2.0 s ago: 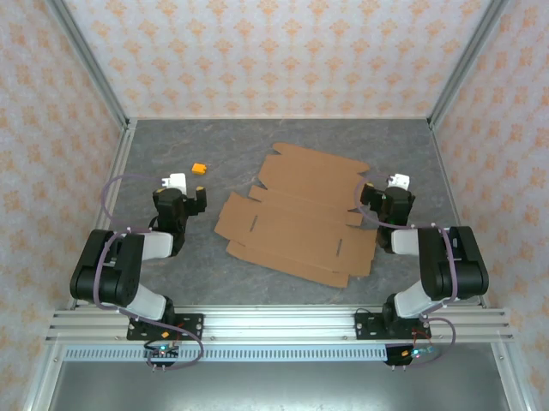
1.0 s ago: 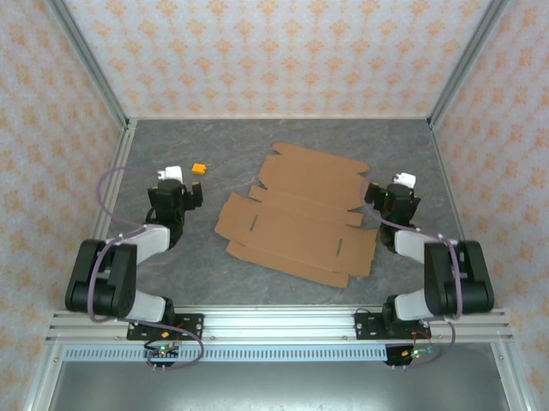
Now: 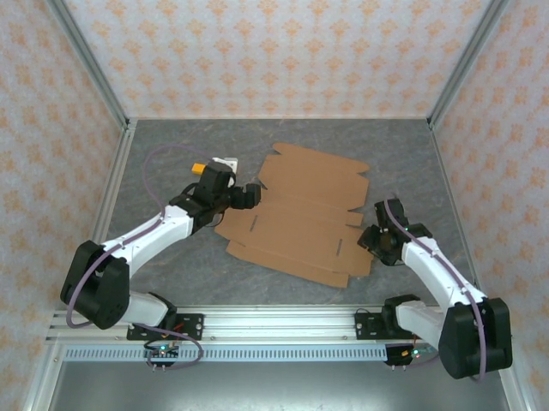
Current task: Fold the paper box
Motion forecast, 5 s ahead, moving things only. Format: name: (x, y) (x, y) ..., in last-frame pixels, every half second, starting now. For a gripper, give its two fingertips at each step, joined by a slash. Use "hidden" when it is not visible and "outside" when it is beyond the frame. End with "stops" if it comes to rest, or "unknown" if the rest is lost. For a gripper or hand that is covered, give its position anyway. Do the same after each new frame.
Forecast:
brown cardboard box blank: (298, 215) (297, 207) (291, 191) (283, 178) (278, 173) (275, 167) (274, 154) (272, 140) (263, 133) (259, 131) (262, 125)
robot's left gripper: (229, 188)/(256, 190) (230, 179)/(255, 180) (241, 189)/(264, 196) (281, 208)/(289, 233) (293, 211)/(296, 233) (299, 217)/(300, 221) (301, 179)/(301, 180) (281, 111)/(282, 111) (265, 96)/(265, 96) (256, 87)/(257, 87) (241, 85)/(269, 74)
robot's right gripper: (366, 242)/(380, 252) (367, 234)/(368, 235) (359, 197)/(359, 197) (351, 178)/(351, 178) (347, 172)/(347, 172) (344, 173)/(346, 174) (358, 136)/(372, 153) (356, 130)/(375, 142) (300, 170)/(324, 161) (296, 153)/(310, 144) (314, 135)/(314, 135)

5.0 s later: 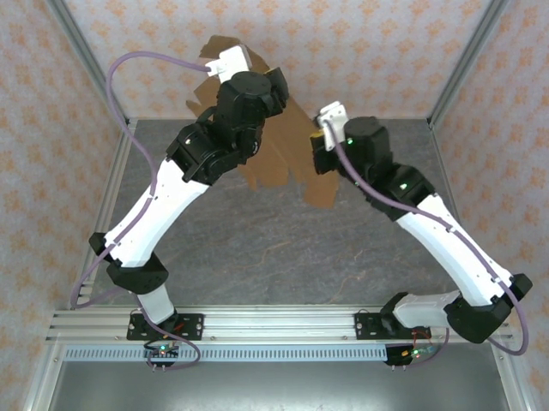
brown cardboard box blank: (262, 125) (297, 104) (291, 182) (294, 187) (297, 191) (294, 193) (294, 193) (292, 195) (288, 195) (283, 195) (283, 198)
robot's left gripper: (241, 85)/(270, 73) (189, 106)/(236, 108) (189, 166)/(224, 165) (231, 204)/(255, 204) (272, 193)/(291, 202) (290, 193)/(301, 197) (295, 193)/(303, 195) (297, 193)/(302, 194) (297, 190)/(302, 191) (296, 190)/(301, 190) (291, 191)/(299, 192)
robot's right gripper: (315, 135)/(315, 135) (336, 121)/(336, 121) (342, 170)/(342, 170) (340, 162)/(340, 162) (336, 164)/(336, 164) (335, 165)/(335, 165) (335, 166)/(335, 166) (328, 170)/(328, 170) (319, 174)/(319, 174) (312, 177)/(312, 177) (313, 176)/(313, 176)

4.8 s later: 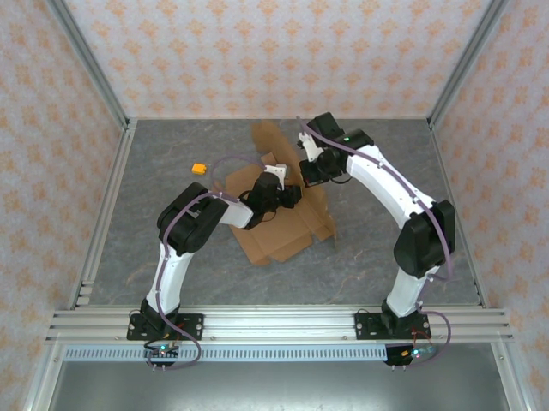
brown cardboard box blank: (281, 195) (286, 203) (295, 201) (298, 197) (297, 196) (297, 195) (296, 194) (295, 194) (296, 194) stops
robot's left gripper: (294, 190)/(300, 191) (278, 202)/(290, 204) (243, 217)/(257, 217) (208, 188)/(228, 185) (206, 157)/(227, 159) (208, 154)/(227, 158) (209, 150)/(228, 154) stops
robot's right gripper: (307, 179)/(307, 179) (322, 175)/(322, 175) (329, 161)/(329, 161) (325, 153)/(325, 153) (323, 147)/(323, 147) (321, 151)/(321, 151) (320, 150)/(320, 149) (320, 151)/(320, 150) (317, 152)/(317, 152) (317, 145)/(317, 144) (323, 144)/(323, 144)

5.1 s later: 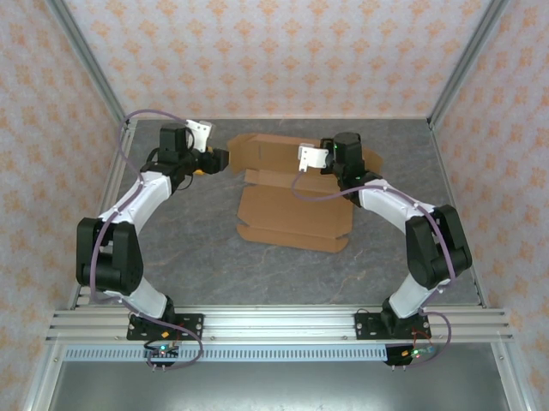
robot's left gripper: (211, 150)/(227, 154) (240, 130)/(255, 133) (256, 142)/(270, 144) (254, 143)/(270, 142) (258, 145)/(270, 142) (254, 146)/(267, 140) (228, 163)/(246, 158) (240, 187)/(258, 186) (245, 179)/(264, 178) (255, 176)/(268, 175) (266, 172)/(278, 172)

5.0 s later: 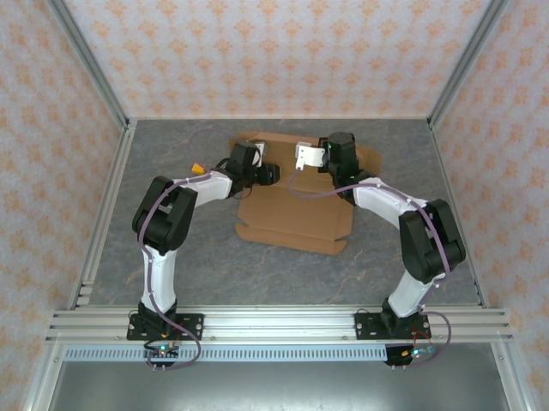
robot's left gripper: (266, 173)/(277, 172) (260, 176)/(274, 177) (224, 172)/(241, 170) (207, 170)/(226, 167) (210, 161)/(228, 161) (213, 155)/(231, 156) (227, 159)/(240, 161) (234, 160)/(245, 164) (220, 157)/(235, 161) (216, 145)/(232, 148) (188, 141)/(199, 139)
robot's right gripper: (322, 141)/(322, 141) (322, 139)/(322, 139) (319, 143)/(319, 142) (315, 148)/(315, 148) (315, 148)/(315, 148) (314, 146)/(314, 145) (313, 145)/(313, 145) (314, 142)/(314, 142) stops

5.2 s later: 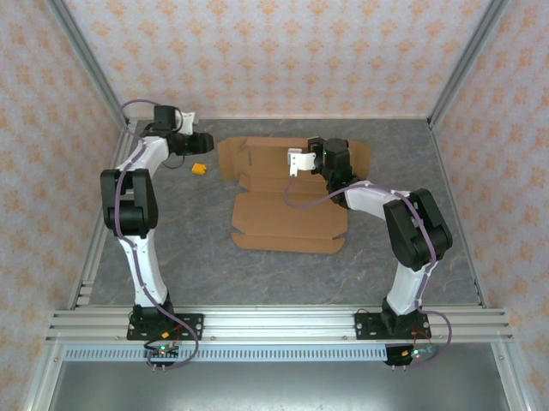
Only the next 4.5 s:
robot's left gripper: (201, 146)/(212, 144) (220, 151)/(230, 152) (224, 151)/(233, 152) (230, 155)/(238, 156) (232, 161)/(241, 164) (236, 159)/(245, 163) (240, 159)/(248, 163) (243, 159)/(248, 163) stops

